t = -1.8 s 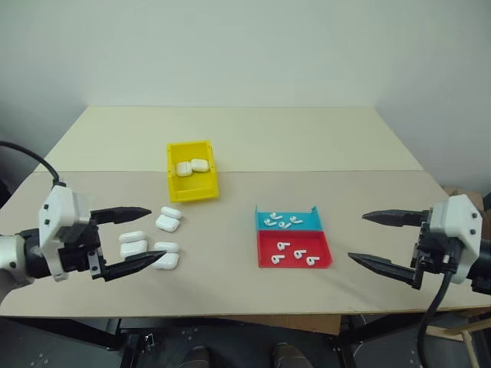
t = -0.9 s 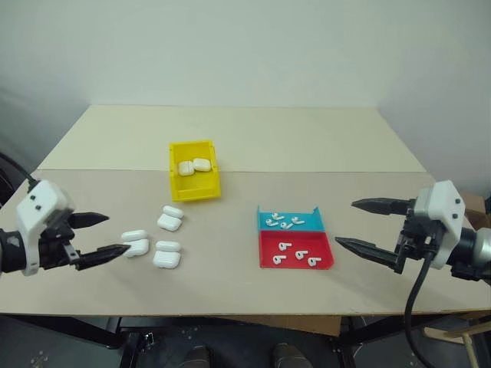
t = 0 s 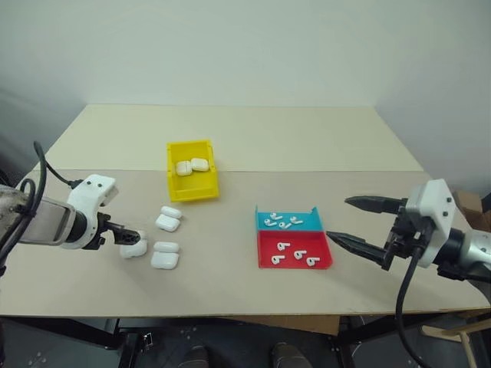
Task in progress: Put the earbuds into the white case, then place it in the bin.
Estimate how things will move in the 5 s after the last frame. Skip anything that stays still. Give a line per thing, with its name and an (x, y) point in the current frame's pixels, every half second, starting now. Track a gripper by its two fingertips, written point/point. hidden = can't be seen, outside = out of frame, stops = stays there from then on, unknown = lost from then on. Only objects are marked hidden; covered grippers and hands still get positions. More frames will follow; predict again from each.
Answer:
white earbud case: (134, 244) (137, 242) (138, 241) (140, 240) (137, 221) (135, 242) (136, 251) (133, 253) stops
white earbud case: (165, 255) (168, 254) (171, 253) (173, 253) (175, 253) (173, 253) stops
left gripper: (135, 234)/(140, 239) (138, 238)/(144, 250) (144, 235)/(148, 245) (150, 231)/(153, 241) (137, 214)/(151, 232) (128, 233)/(144, 257) (128, 242)/(137, 267) (125, 243)/(133, 271) (124, 244)/(132, 271) (128, 224)/(140, 251) (131, 205)/(149, 231)
right gripper: (344, 200)/(325, 232) (341, 198)/(323, 230) (341, 196)/(323, 228) (341, 195)/(322, 226) (340, 191)/(320, 221) (336, 192)/(315, 221) (334, 190)/(313, 220) (335, 188)/(314, 219) (339, 188)/(317, 219) (338, 186)/(316, 215) (338, 184)/(315, 211)

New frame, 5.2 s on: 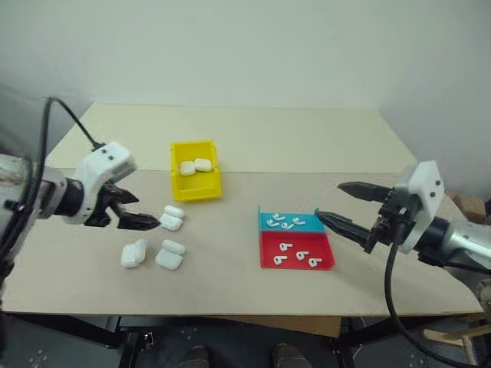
white earbud case: (134, 254) (130, 255) (135, 253) (136, 252) (136, 252) (135, 253) (137, 235) (180, 226) (194, 223) stops
left gripper: (140, 200)/(160, 223) (137, 229)/(158, 254) (106, 238)/(118, 272) (119, 229)/(121, 263) (133, 238)/(127, 269) (134, 241)/(128, 268) (134, 224)/(137, 251) (148, 188)/(157, 209) (134, 206)/(140, 226) (142, 222)/(136, 258) (167, 237)/(155, 272)
right gripper: (337, 186)/(315, 212) (339, 183)/(317, 211) (337, 186)/(316, 214) (338, 186)/(317, 213) (339, 186)/(317, 215) (339, 186)/(317, 215) (335, 187)/(314, 215) (328, 179)/(306, 206) (324, 179)/(301, 204) (316, 183)/(293, 208) (314, 186)/(290, 211)

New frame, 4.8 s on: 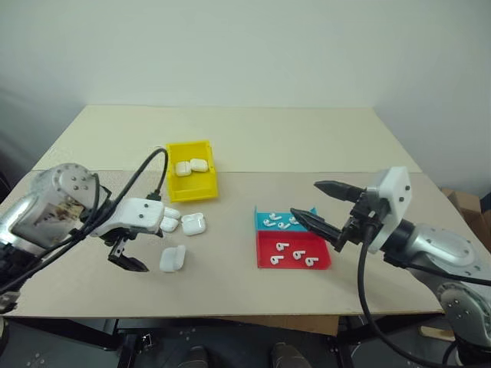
white earbud case: (173, 258) (173, 258) (174, 258) (175, 256) (173, 224) (222, 155) (243, 197) (243, 202) (242, 205) (241, 209) (244, 198)
white earbud: (298, 254) (299, 254) (299, 254) (300, 254) (301, 255) (298, 254) (302, 255) (300, 255) (299, 252) (298, 250) (285, 182)
left gripper: (163, 235)/(149, 271) (173, 240)/(165, 273) (173, 242)/(166, 276) (172, 244)/(171, 271) (173, 212)/(174, 240) (217, 151)/(239, 174) (240, 187)/(259, 224) (241, 194)/(259, 229) (240, 196)/(257, 232) (239, 198)/(256, 235) (242, 189)/(259, 222)
right gripper: (314, 184)/(290, 209) (314, 189)/(289, 215) (314, 189)/(289, 215) (313, 190)/(288, 215) (313, 205)/(297, 238) (325, 219)/(322, 256) (311, 232)/(310, 258) (303, 241)/(300, 260) (298, 243)/(296, 256) (293, 245)/(292, 252) (283, 174)/(279, 180)

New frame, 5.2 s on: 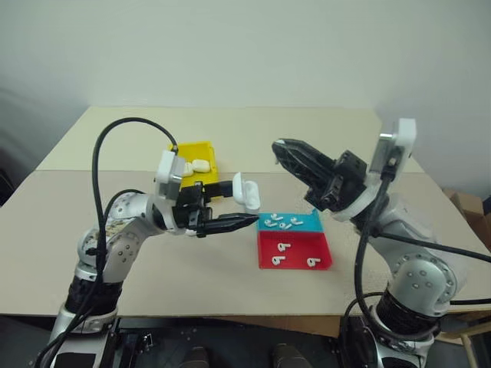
white earbud case: (246, 193) (246, 191) (246, 190) (245, 189) (228, 188) (211, 187) (211, 188) (212, 190) (218, 188) (233, 182) (242, 182)
white earbud: (278, 151) (255, 170) (250, 177) (250, 183) (233, 182) (216, 180) (217, 180) (217, 182) (224, 180) (238, 174) (247, 173)
white earbud: (296, 222) hidden hidden hidden hidden (293, 220) (292, 220) (291, 219) (294, 191) (288, 144) (246, 181)
left gripper: (245, 186)/(260, 217) (244, 183)/(259, 215) (243, 182)/(259, 214) (242, 182)/(258, 214) (226, 181)/(242, 213) (209, 179)/(226, 212) (210, 179)/(227, 212) (210, 181)/(228, 214) (216, 180)/(233, 212) (231, 175)/(247, 205) (239, 174)/(255, 205)
right gripper: (278, 140)/(272, 146) (255, 159)/(248, 165) (253, 163)/(242, 178) (258, 163)/(240, 192) (272, 183)/(265, 207) (287, 204)/(289, 222) (288, 209)/(291, 225) (286, 212)/(287, 224) (292, 185)/(290, 192) (292, 134)/(284, 143) (248, 170)/(240, 180)

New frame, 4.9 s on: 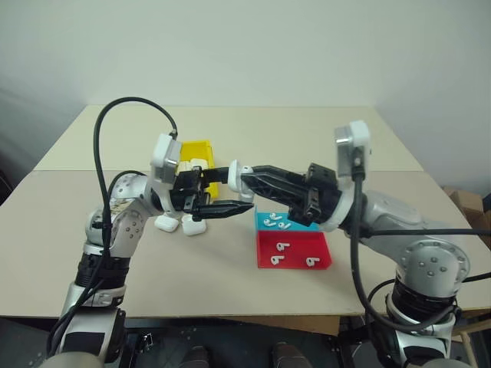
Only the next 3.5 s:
white earbud case: (242, 182) (242, 182) (243, 182) (248, 171) (252, 161) (229, 145) (209, 159) (206, 177)
white earbud: (245, 179) (246, 189) (249, 188) hidden hidden hidden hidden hidden
left gripper: (239, 174)/(255, 205) (239, 176)/(254, 205) (241, 175)/(255, 205) (244, 164)/(260, 191) (247, 154)/(264, 178) (221, 143)/(239, 155) (196, 149)/(221, 152) (189, 156)/(222, 158)
right gripper: (249, 168)/(240, 176) (244, 177)/(237, 193) (267, 170)/(261, 185) (267, 155)/(262, 165) (268, 139)/(264, 145) (281, 149)/(278, 153) (291, 165)/(289, 168) (293, 167)/(291, 170)

